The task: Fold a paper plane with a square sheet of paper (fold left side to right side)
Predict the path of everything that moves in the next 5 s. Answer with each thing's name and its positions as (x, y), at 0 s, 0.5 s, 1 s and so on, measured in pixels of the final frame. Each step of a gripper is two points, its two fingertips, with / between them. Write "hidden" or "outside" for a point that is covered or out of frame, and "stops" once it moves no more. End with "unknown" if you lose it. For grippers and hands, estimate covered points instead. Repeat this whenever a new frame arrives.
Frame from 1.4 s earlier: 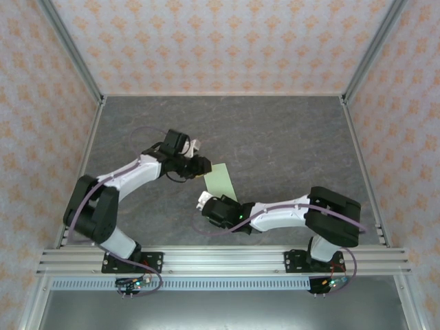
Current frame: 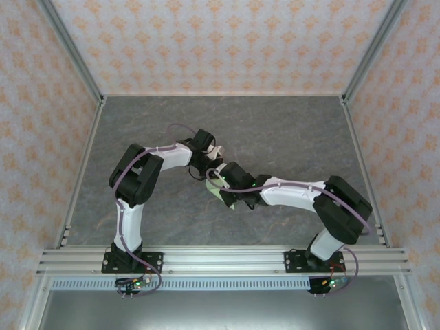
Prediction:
robot's left gripper: (225, 178)/(226, 178) (225, 178)/(226, 178) (225, 178)/(226, 178) (225, 178)/(226, 178) (225, 178)/(226, 178) (225, 178)/(226, 178) (225, 178)/(226, 178) (225, 178)/(226, 178) (225, 178)/(226, 178) (222, 177)/(225, 177) (217, 165)/(220, 164)

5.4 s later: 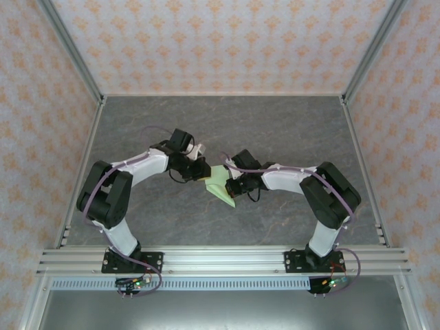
robot's left gripper: (210, 177)/(212, 176) (219, 184)/(220, 183) (216, 190)/(217, 190) stops
robot's right gripper: (228, 191)/(229, 191) (228, 191)/(228, 191) (228, 191)/(229, 191) (228, 191)/(228, 191) (228, 187)/(235, 185) (219, 199)/(226, 199) (218, 200)/(225, 201) (219, 204)/(225, 204) (220, 204)/(226, 205) (222, 207)/(228, 207) (231, 208)/(235, 209)

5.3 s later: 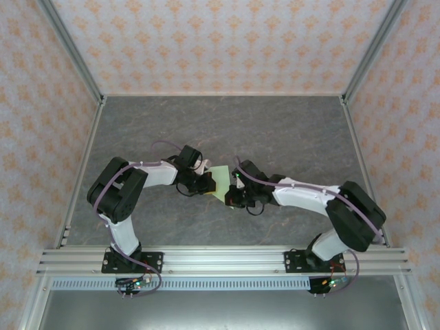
robot's left gripper: (216, 192)/(216, 191) (216, 192)/(216, 191) (217, 191)/(217, 191) (223, 200)/(223, 200) (224, 201)/(224, 201) (223, 201)/(223, 201) (211, 191)/(211, 191) (206, 189)/(207, 189) (194, 187)/(202, 185) (203, 192)/(213, 187) (207, 187)/(213, 184)
robot's right gripper: (226, 202)/(227, 202) (230, 205)/(231, 205) (231, 205)/(232, 205) (231, 205)/(232, 205) (231, 205)/(232, 205) (231, 205)/(232, 205) (231, 205)/(232, 205) (230, 205)/(231, 205) (233, 201)/(236, 201) (234, 193)/(244, 193) (232, 192)/(243, 191)

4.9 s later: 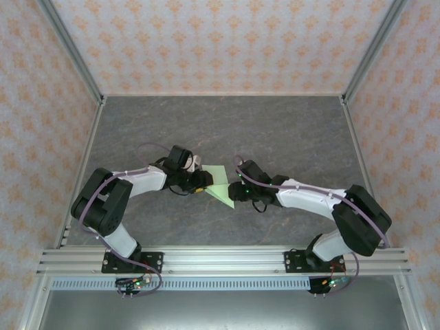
robot's left gripper: (206, 187)/(213, 184) (208, 184)/(214, 180) (209, 180)/(215, 177) (209, 180)/(216, 176) (206, 178)/(215, 173) (195, 176)/(206, 171) (203, 188)/(212, 184) (208, 183)/(216, 179) stops
robot's right gripper: (232, 192)/(242, 191) (224, 200)/(235, 194) (218, 199)/(228, 193) (218, 197)/(226, 192) (221, 196)/(224, 194) (221, 195)/(222, 195) (220, 193)/(221, 192) (217, 191)/(218, 191) (220, 191)/(221, 191) stops

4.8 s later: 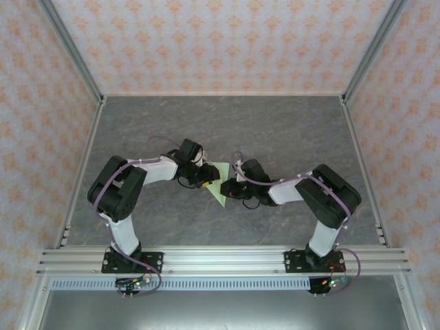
robot's right gripper: (219, 190)/(222, 191) (221, 183)/(226, 184) (221, 176)/(226, 177) (224, 173)/(228, 175) (224, 177)/(228, 179) (222, 174)/(226, 176) (220, 173)/(224, 175) (222, 175)/(222, 175) (225, 176)/(226, 176) stops

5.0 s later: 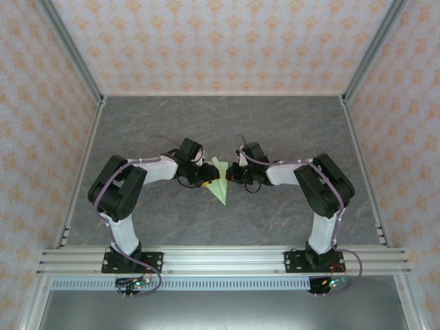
robot's left gripper: (211, 182)/(219, 179) (213, 180)/(219, 177) (221, 173)/(223, 171) (220, 175)/(222, 174) stops
robot's right gripper: (226, 177)/(226, 177) (226, 177)/(227, 177) (226, 177)/(226, 177) (226, 177)/(226, 177) (225, 176)/(228, 177) (221, 187)/(225, 187) (215, 194)/(219, 195) (215, 195)/(219, 196) (217, 197)/(221, 198) stops

